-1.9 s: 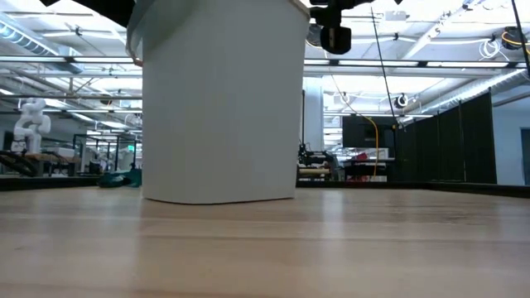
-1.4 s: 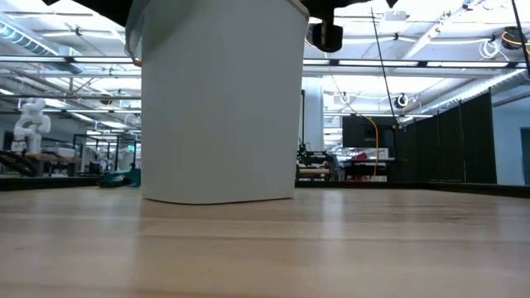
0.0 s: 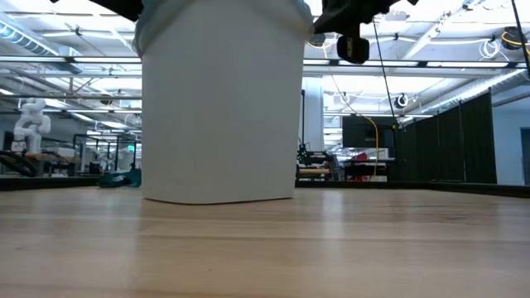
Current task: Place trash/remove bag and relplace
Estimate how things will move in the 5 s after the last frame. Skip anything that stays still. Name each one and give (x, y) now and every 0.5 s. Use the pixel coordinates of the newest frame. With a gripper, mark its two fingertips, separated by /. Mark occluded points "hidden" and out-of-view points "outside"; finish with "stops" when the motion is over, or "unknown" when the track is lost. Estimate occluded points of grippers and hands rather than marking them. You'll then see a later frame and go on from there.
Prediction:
white trash bin: (220, 96) (219, 96) (219, 96) (218, 96) (216, 96) (216, 96) (216, 96) (216, 96) (216, 96) (223, 96) (234, 96)
light blue trash bag: (222, 12) (221, 17) (221, 21) (222, 23) (220, 23) (219, 23) (219, 23) (219, 23) (219, 23) (223, 21) (236, 23)
robot's left gripper: (140, 4)/outside (138, 15)/(143, 10) (136, 48)/(143, 43) (135, 53)/(141, 49) (132, 50)/(138, 45) (133, 17)/(139, 10) (128, 4)/outside (106, 19)/(110, 15) (120, 37)/(120, 37) (165, 13)/(165, 13) (178, 17)/(178, 17)
robot's right gripper: (313, 29)/(313, 29) (303, 57)/(303, 57) (305, 64)/(305, 64) (302, 85)/(302, 85) (301, 77)/(301, 80) (305, 69)/(310, 88) (334, 49)/(340, 64) outside (290, 11)/(290, 11) (285, 20)/(285, 20) (292, 41)/(292, 41)

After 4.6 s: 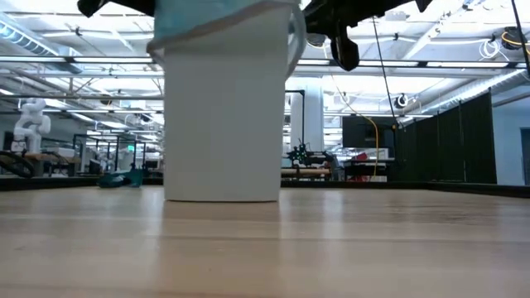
white trash bin: (224, 96) (237, 96) (237, 96) (237, 96) (237, 96) (237, 96) (237, 96) (242, 96) (243, 95) (246, 93) (265, 81)
light blue trash bag: (224, 21) (238, 23) (233, 21) (231, 22) (232, 22) (232, 22) (232, 22) (234, 23) (242, 27) (250, 25) (268, 8)
robot's left gripper: (172, 7)/(172, 7) (178, 15)/(178, 15) outside outside (141, 13)/(141, 13) (161, 34)/(161, 34) (182, 57)/(182, 57) (196, 57)/(196, 57) (200, 45)/(200, 45) (190, 41)/(190, 41) (205, 15)/(205, 15)
robot's right gripper: (285, 25)/(285, 25) (294, 39)/(294, 39) (310, 6)/(310, 6) outside outside outside outside (281, 6)/(281, 6) (285, 32)/(285, 32) (311, 51)/(311, 51) (325, 52)/(325, 52)

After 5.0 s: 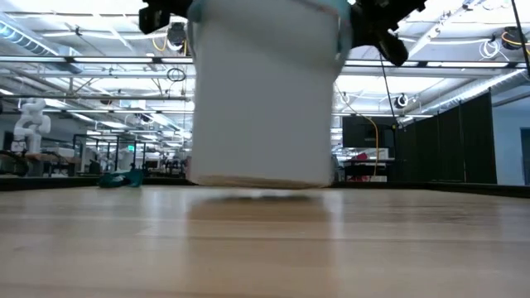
white trash bin: (265, 81) (283, 93) (283, 94) (283, 95) (294, 96) (312, 97) (331, 98) (344, 99) stops
light blue trash bag: (268, 8) (290, 15) (288, 16) (286, 16) (298, 18) (319, 20) (340, 22) (354, 27) (354, 28) (352, 29) (350, 30)
robot's left gripper: (205, 15)/(205, 15) (214, 36)/(214, 36) (213, 35)/(213, 35) outside (191, 5)/(191, 5) (240, 31)/(240, 31) (272, 23)/(272, 23) (302, 2)/(302, 2) outside outside outside
robot's right gripper: (325, 52)/(325, 52) (344, 38)/(344, 38) (350, 44)/(350, 44) (367, 18)/(367, 19) outside outside (314, 1)/(314, 1) (325, 24)/(325, 24) (314, 56)/(314, 56) (322, 87)/(322, 87) (321, 111)/(321, 111)

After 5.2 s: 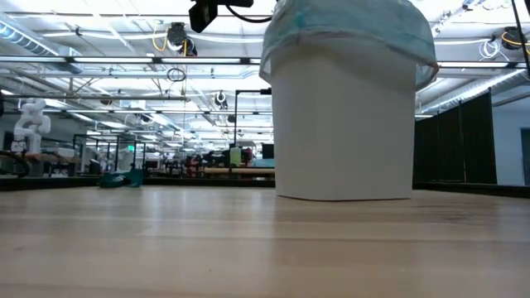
white trash bin: (344, 99) (344, 99) (344, 99) (342, 99) (341, 99) (342, 99) (342, 99) (355, 100) (371, 101) (388, 102) (378, 99)
light blue trash bag: (349, 31) (349, 31) (349, 31) (348, 30) (346, 29) (347, 30) (349, 30) (363, 33) (379, 36) (395, 39) (388, 33)
robot's left gripper: outside outside (281, 15)/(281, 15) (278, 29)/(278, 29) (289, 45)/(289, 45) (290, 46)/(290, 46) (290, 45)/(290, 45) (279, 9)/(279, 9) (255, 29)/(255, 29) (254, 31)/(254, 31) (254, 37)/(254, 37)
robot's right gripper: (321, 115)/(321, 115) (321, 116)/(321, 116) (316, 114)/(316, 114) (316, 114)/(316, 114) (318, 124)/(318, 124) (314, 105)/(314, 105) (323, 48)/(323, 48) (361, 24)/(361, 24) (391, 57)/(391, 57) (381, 10)/(381, 10) (447, 79)/(447, 79)

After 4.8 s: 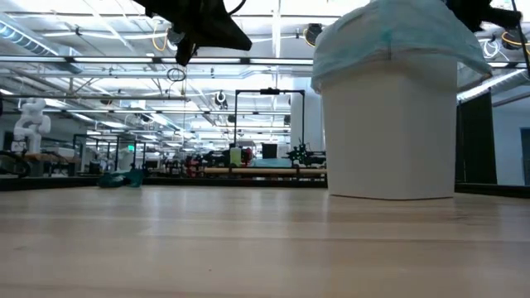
white trash bin: (391, 103) (358, 93) (406, 66) (401, 69) (396, 73) (393, 74) (393, 74) (399, 74) (363, 78) (317, 85) (299, 89)
light blue trash bag: (398, 40) (373, 23) hidden hidden hidden hidden hidden hidden (348, 0) (318, 2) (300, 7)
robot's left gripper: (253, 33)/(253, 33) (252, 45)/(252, 45) (248, 45)/(248, 45) (231, 19)/(231, 19) outside outside outside outside outside outside (226, 37)/(226, 37)
robot's right gripper: (430, 52)/(430, 52) (404, 90)/(405, 90) (385, 72)/(385, 72) (406, 45)/(406, 45) (491, 19)/(491, 19) outside outside outside outside (375, 35)/(375, 35) (350, 60)/(350, 60)

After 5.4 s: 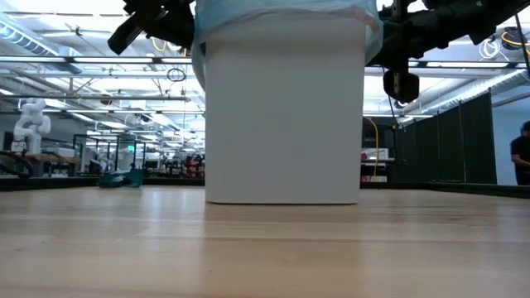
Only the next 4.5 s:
light blue trash bag: (287, 12) (284, 9) (281, 7) (282, 2) (287, 2) (287, 7) stops
robot's left gripper: (215, 44)/(215, 44) (210, 22)/(210, 22) (206, 25)/(206, 25) outside outside (186, 14)/(186, 14) (155, 23)/(155, 23) outside outside outside
robot's right gripper: (347, 61)/(347, 61) (348, 57)/(348, 57) (349, 53)/(349, 59) (354, 27)/(354, 35) (362, 13)/(361, 21) (366, 54)/(366, 61) (386, 71)/(387, 77) (405, 5)/(403, 13) outside outside

